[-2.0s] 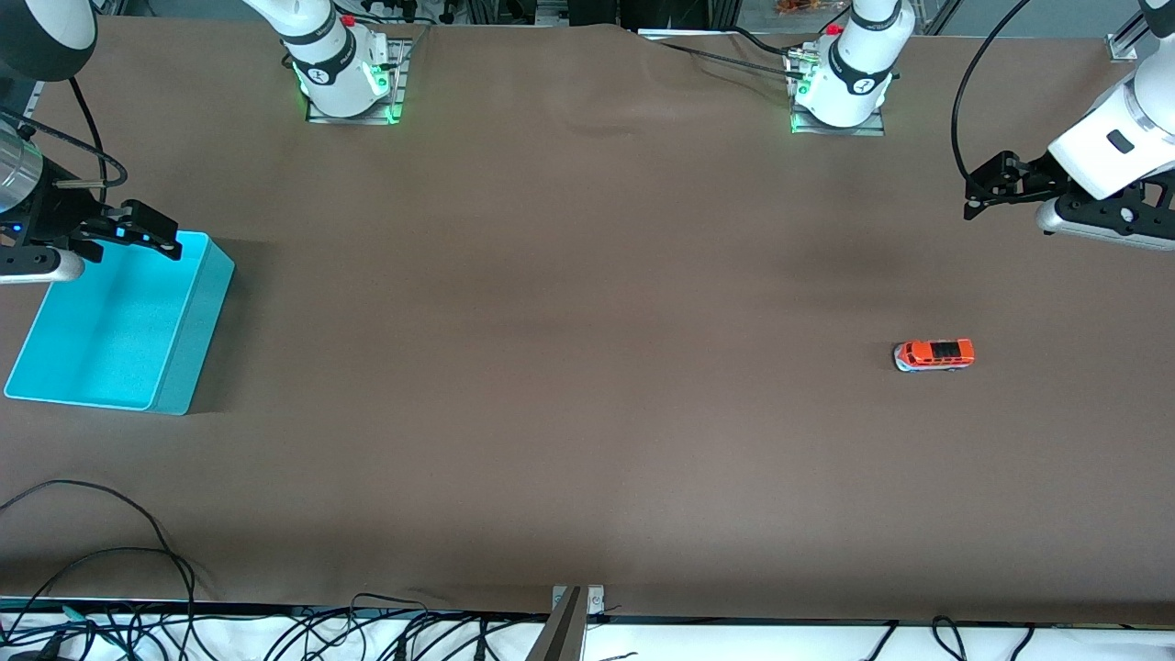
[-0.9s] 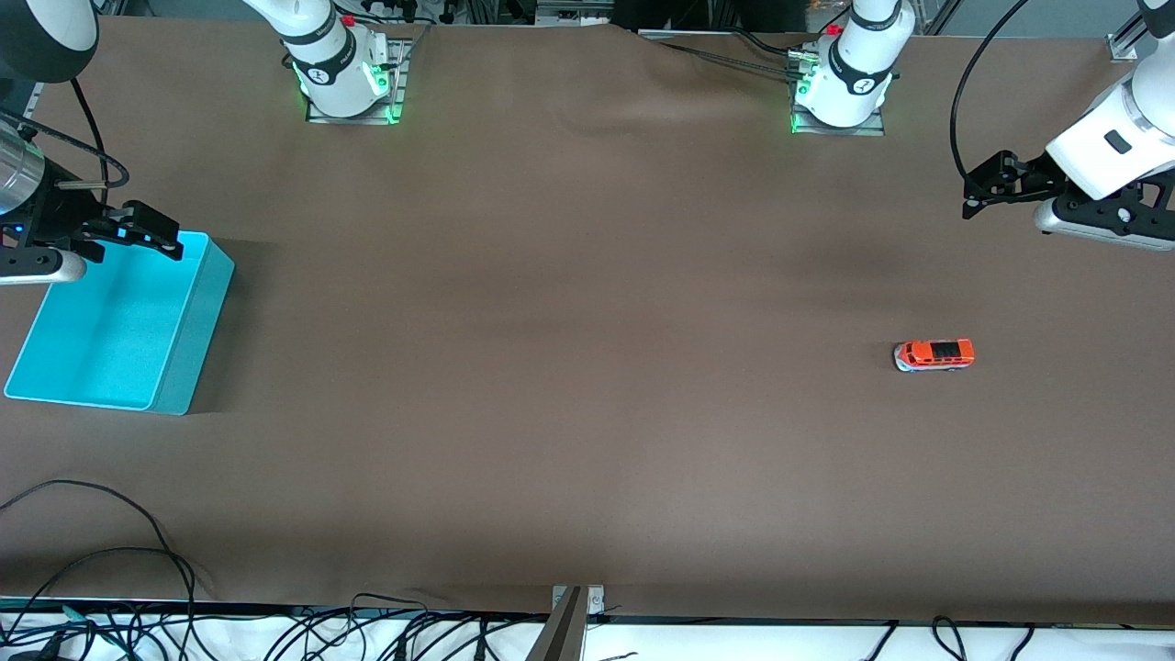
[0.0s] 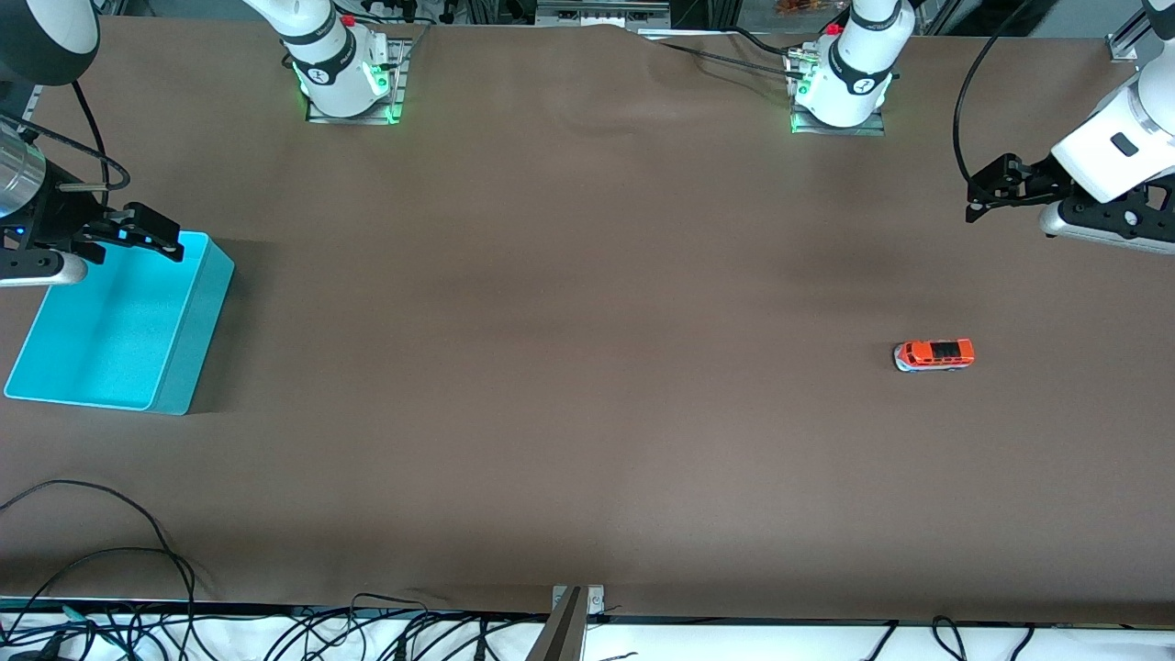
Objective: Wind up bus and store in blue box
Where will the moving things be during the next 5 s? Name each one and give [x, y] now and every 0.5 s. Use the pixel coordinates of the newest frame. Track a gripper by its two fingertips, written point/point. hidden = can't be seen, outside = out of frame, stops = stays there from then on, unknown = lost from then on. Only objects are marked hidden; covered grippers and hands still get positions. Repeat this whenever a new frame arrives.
robot's left gripper: [972, 215]/[1046, 228] [974, 217]/[1047, 230] [975, 218]/[1048, 231] [975, 218]/[1048, 231] [976, 218]/[1049, 231] [1004, 220]/[1072, 250] [1034, 240]/[1088, 289] [1025, 264]/[1060, 320] [974, 302]/[998, 353] [948, 325]/[961, 372] [937, 331]/[946, 377]

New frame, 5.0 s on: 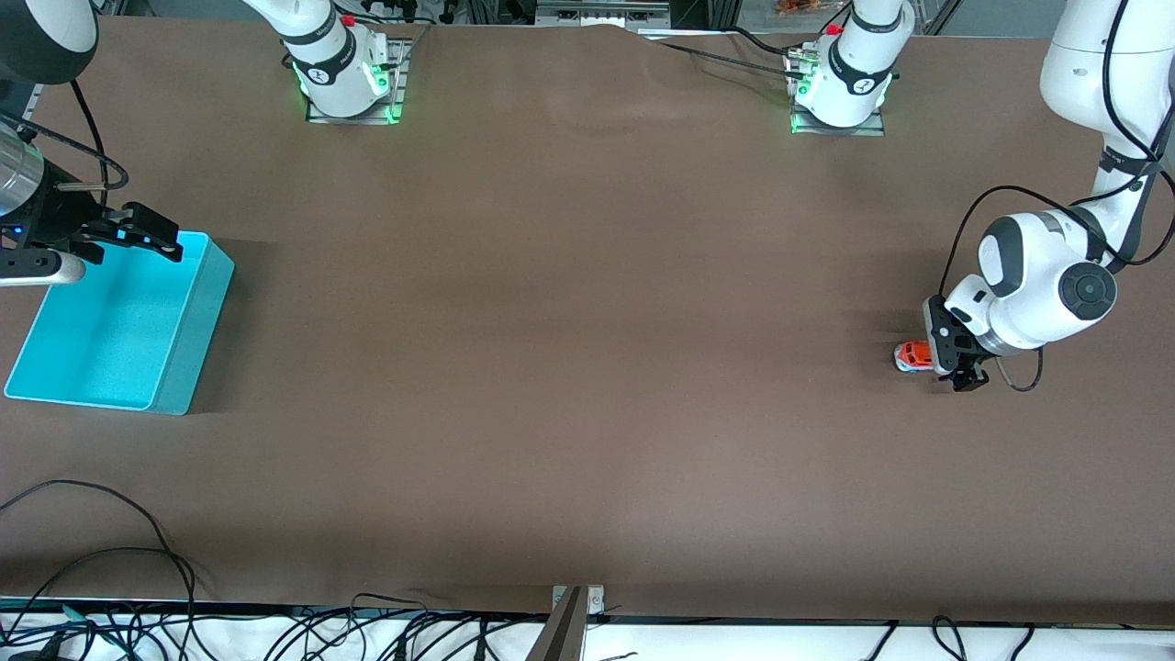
orange toy bus: [934, 354] [934, 356] [918, 360] [919, 358] [920, 356] [986, 347] [1004, 342] [1022, 340] [1039, 338] [1039, 336] [1016, 335]
robot's left gripper: [937, 331]/[946, 377] [928, 344]/[932, 370] [912, 349]/[915, 375] [883, 345]/[885, 371] [913, 344]/[916, 369] [979, 333]/[984, 358] [999, 330]/[1004, 355] [1017, 328]/[1021, 353] [1034, 327]/[1038, 352] [1031, 317]/[1033, 351] [1039, 310]/[1042, 355]

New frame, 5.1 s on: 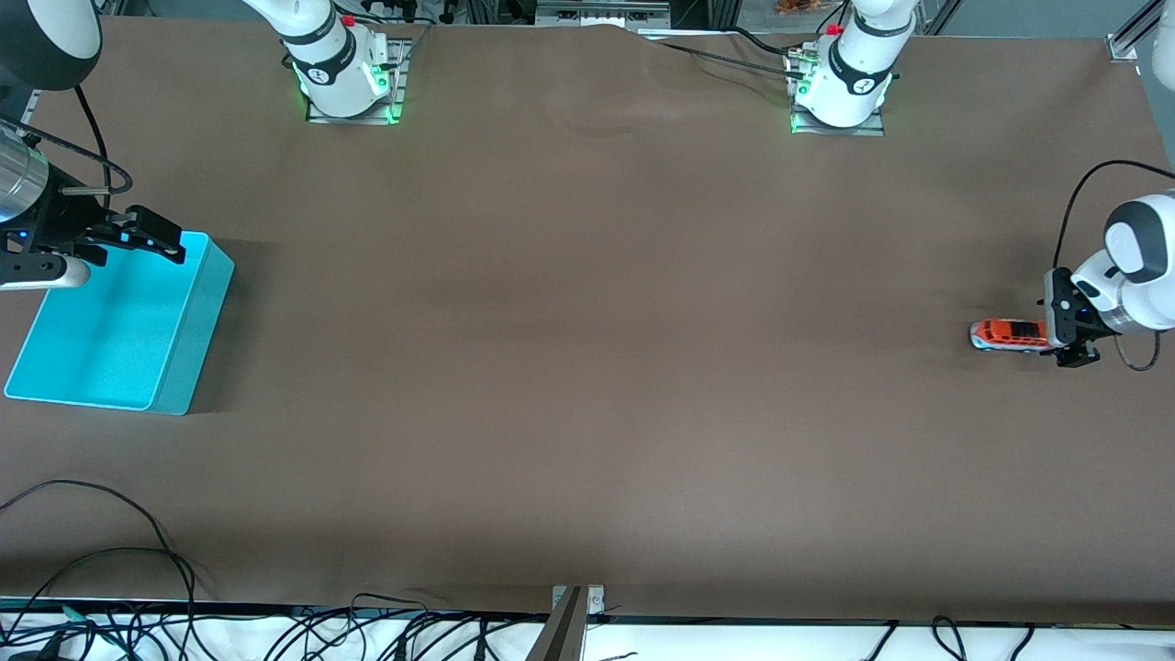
orange toy bus: [1010, 334] [914, 329] [756, 319] [572, 311] [406, 304] [299, 300] [258, 298] stops
robot's left gripper: [1044, 306]/[1047, 352] [1065, 277]/[1081, 331] [1057, 259]/[1090, 314] [1012, 226]/[1066, 273] [991, 217]/[1053, 254] [1017, 243]/[1088, 274] [995, 234]/[1071, 246] [1002, 228]/[1079, 235] [1003, 217]/[1082, 225] [980, 193]/[1058, 205] [973, 187]/[1049, 199]
robot's right gripper: [107, 259]/[178, 256] [108, 259]/[178, 256] [108, 259]/[179, 257] [108, 259]/[179, 257] [108, 260]/[179, 257] [109, 260]/[179, 257] [109, 260]/[179, 257] [110, 260]/[180, 258] [121, 262]/[191, 259] [133, 270]/[201, 267] [141, 272]/[207, 271]

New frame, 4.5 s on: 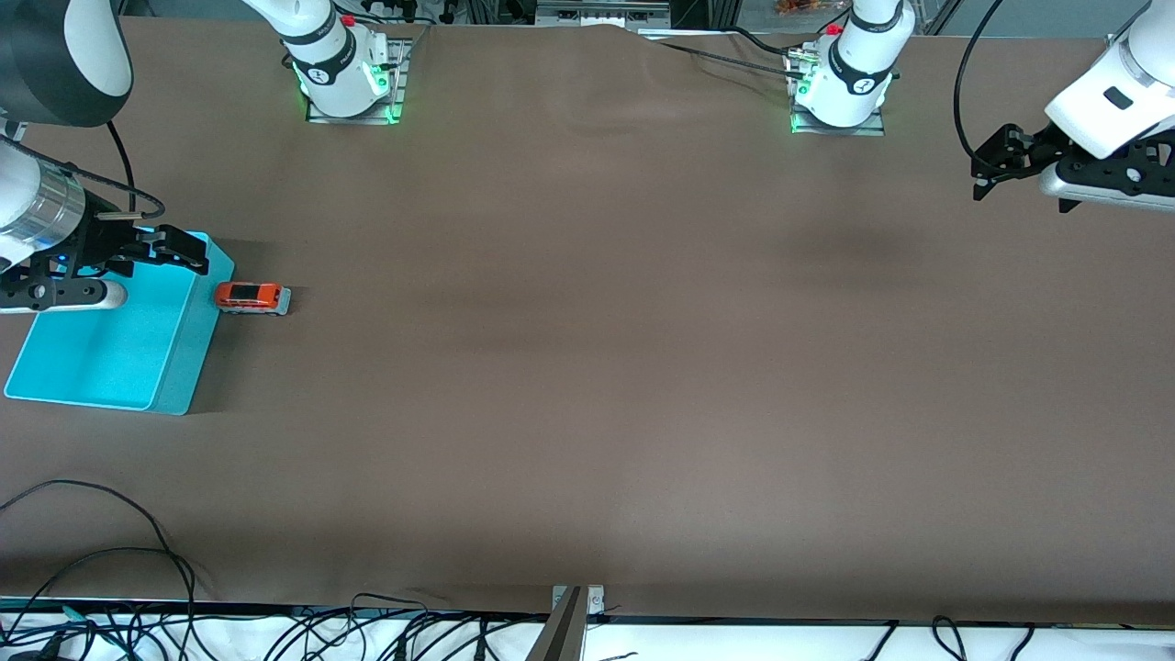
orange toy bus: [253, 297] [253, 297] [253, 297] [253, 297] [253, 297] [253, 297] [253, 297] [253, 297] [254, 296] [255, 290] [229, 272]
robot's left gripper: [980, 193]/[1058, 205] [973, 187]/[1049, 199] [975, 186]/[1051, 197] [984, 182]/[1061, 192] [988, 182]/[1065, 189] [988, 183]/[1065, 188] [982, 176]/[1058, 181] [972, 169]/[1046, 176] [977, 171]/[1052, 180] [976, 181]/[1051, 190] [975, 184]/[1050, 193]
robot's right gripper: [133, 270]/[201, 267] [141, 272]/[207, 271] [175, 284]/[234, 283] [212, 292]/[266, 291] [226, 279]/[275, 285] [248, 271]/[283, 296] [228, 265]/[250, 300] [234, 273]/[246, 312] [246, 286]/[254, 311] [249, 289]/[258, 310] [232, 264]/[256, 276]

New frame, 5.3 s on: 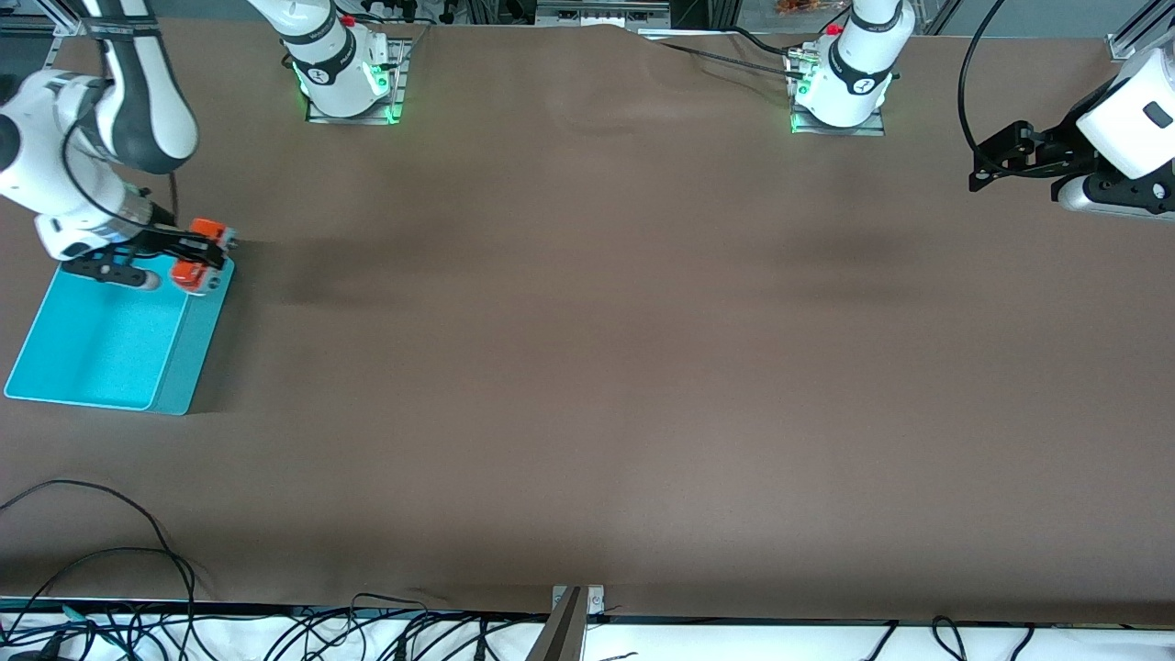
orange toy bus: [202, 255] [166, 270] [130, 285] stops
robot's right gripper: [190, 258]/[218, 264] [116, 270]/[149, 275] [121, 286]/[151, 291] [118, 283]/[149, 285] [119, 285]/[148, 289] [108, 286]/[159, 294] [72, 265]/[131, 273] [60, 234]/[124, 244] [61, 199]/[124, 207] [108, 213]/[172, 218] [131, 229]/[194, 234]

